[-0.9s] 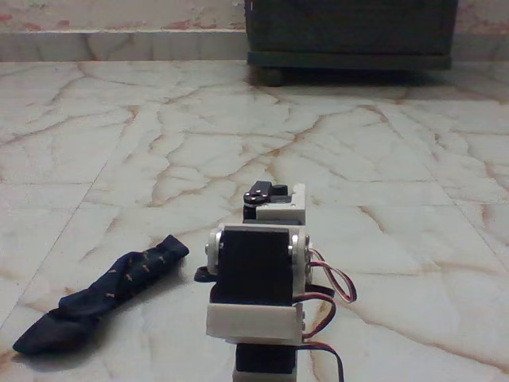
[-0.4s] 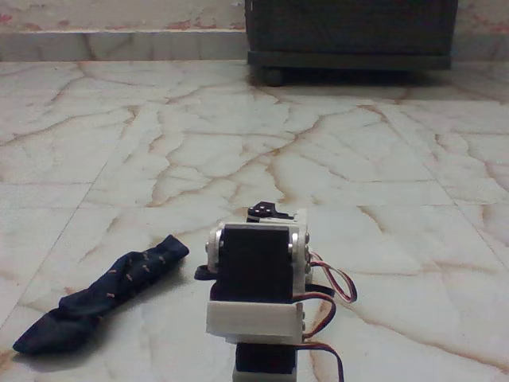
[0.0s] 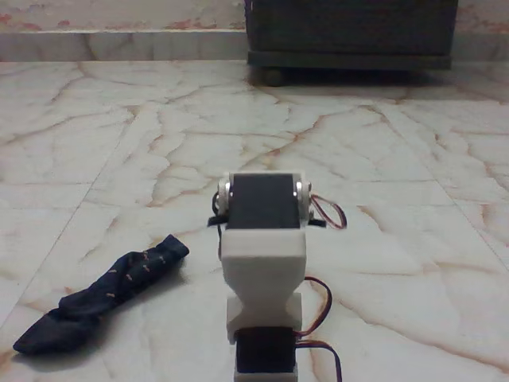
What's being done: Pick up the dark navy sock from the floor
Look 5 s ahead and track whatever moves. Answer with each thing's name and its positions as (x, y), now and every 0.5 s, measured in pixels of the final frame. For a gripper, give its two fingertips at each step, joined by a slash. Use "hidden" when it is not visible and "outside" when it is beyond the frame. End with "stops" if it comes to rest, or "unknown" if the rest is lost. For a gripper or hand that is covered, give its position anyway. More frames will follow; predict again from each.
dark navy sock: (100, 298) (100, 298) (100, 298) (100, 298) (99, 298) (99, 298) (145, 304) (206, 304) (243, 303) (274, 286) (297, 247)
gripper: (267, 229)/(267, 229) (247, 269)/(246, 271) (196, 282)/(187, 288) (139, 298)/(130, 304) (119, 329)/(110, 335) (115, 319)/(115, 319) (159, 297)/(159, 297) (212, 280)/(212, 280) (243, 284)/(243, 284) (274, 254)/(274, 254) (277, 211)/(277, 211)

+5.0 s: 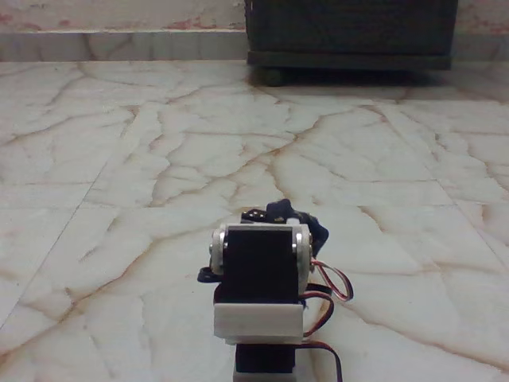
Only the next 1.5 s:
dark navy sock: (297, 247) (312, 218) (315, 212) (315, 212)
gripper: (277, 211)/(277, 211) (297, 179)/(297, 179) stops

